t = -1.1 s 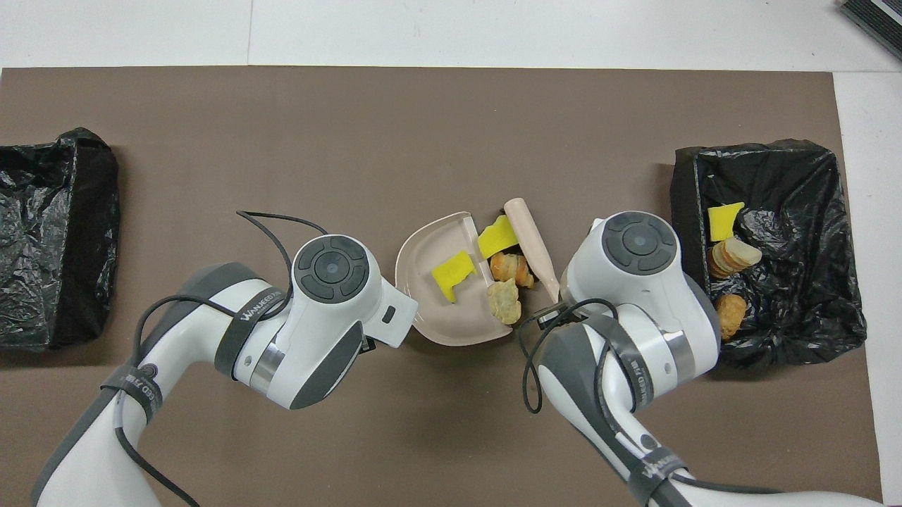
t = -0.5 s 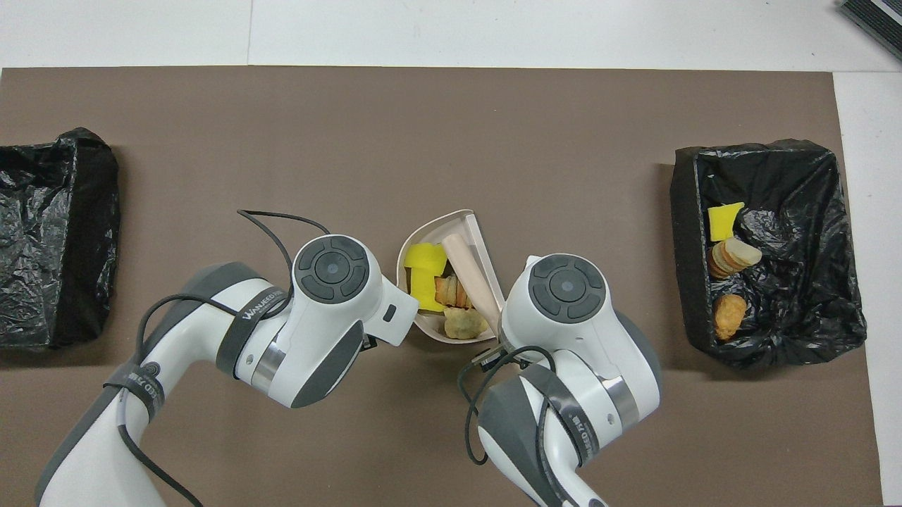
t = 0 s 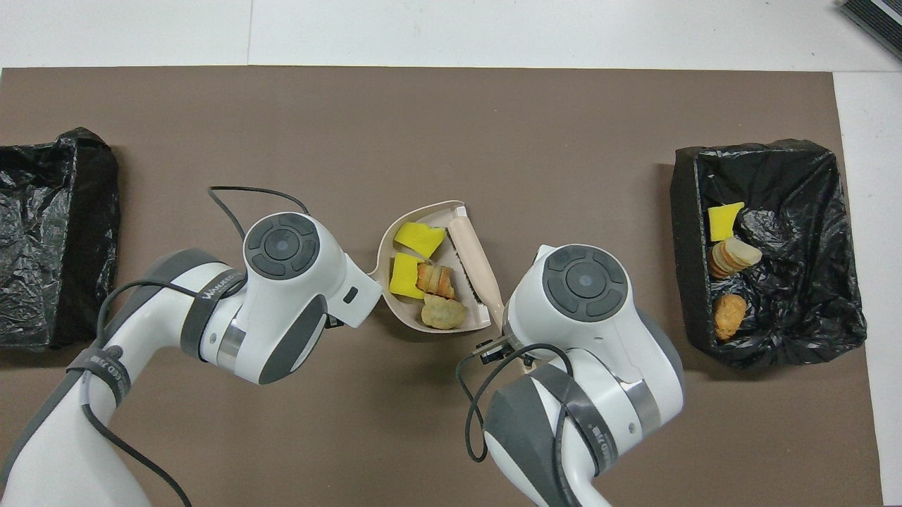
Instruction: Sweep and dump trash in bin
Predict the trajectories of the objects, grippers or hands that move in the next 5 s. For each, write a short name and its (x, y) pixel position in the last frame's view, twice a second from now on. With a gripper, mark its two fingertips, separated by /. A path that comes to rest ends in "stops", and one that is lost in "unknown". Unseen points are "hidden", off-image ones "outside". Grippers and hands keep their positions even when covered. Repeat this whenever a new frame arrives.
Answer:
beige dustpan: (421, 270) (391, 262) (346, 238) (316, 226) (144, 214) (28, 237) (3, 243) (0, 226) hidden hidden (7, 220)
beige hand brush: (492, 293) (538, 279) (542, 292) (504, 332) (409, 411) (404, 427) (407, 420) stops
yellow sponge piece: (407, 276) (373, 265) (330, 241) (297, 229) (128, 218) (6, 239) hidden hidden hidden (1, 218) hidden
yellow sponge piece: (419, 238) (391, 227) (352, 203) (322, 190) (156, 176) (35, 197) (5, 204) hidden (6, 184) (13, 173) (13, 173)
striped croissant piece: (435, 280) (403, 272) (360, 249) (330, 238) (165, 228) (44, 249) (4, 256) hidden (14, 247) (14, 249) hidden
pale fried nugget: (443, 313) (406, 304) (359, 284) (328, 275) (160, 266) (38, 289) (2, 293) hidden (3, 276) hidden hidden
robot's left gripper: (339, 297)/(336, 280) (301, 280)/(300, 263) (251, 253)/(251, 234) (159, 231)/(159, 212) (26, 234)/(27, 213) outside outside outside outside outside outside
robot's right gripper: (521, 342)/(506, 348) (568, 335)/(551, 340) (567, 354)/(548, 357) (464, 439)/(446, 440) (416, 474)/(399, 474) (415, 488)/(399, 488) (420, 475)/(398, 475) (455, 417)/(399, 406) (534, 383)/(473, 366) (690, 324)/(621, 301) (782, 271)/(705, 247)

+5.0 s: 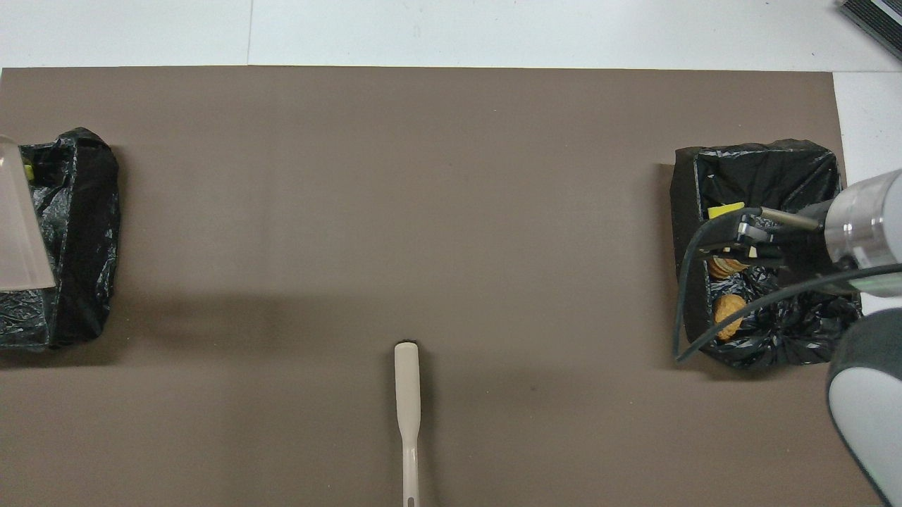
beige dustpan: (7, 220) (37, 209) (251, 205) (379, 194) (412, 198) (410, 207) stops
robot's left gripper: outside outside (200, 281)/(180, 270) (355, 269)/(337, 263) (399, 276)/(380, 273) (383, 254)/(328, 249) (289, 208)/(231, 207) (188, 193)/(125, 190) (152, 202)/(87, 199) (118, 207)/(49, 206) (66, 244)/outside
robot's right gripper: (782, 271)/(705, 247) (812, 236)/(730, 212) (819, 241)/(738, 217) (823, 240)/(741, 222) (828, 238)/(747, 223) (835, 238)/(754, 222) stops

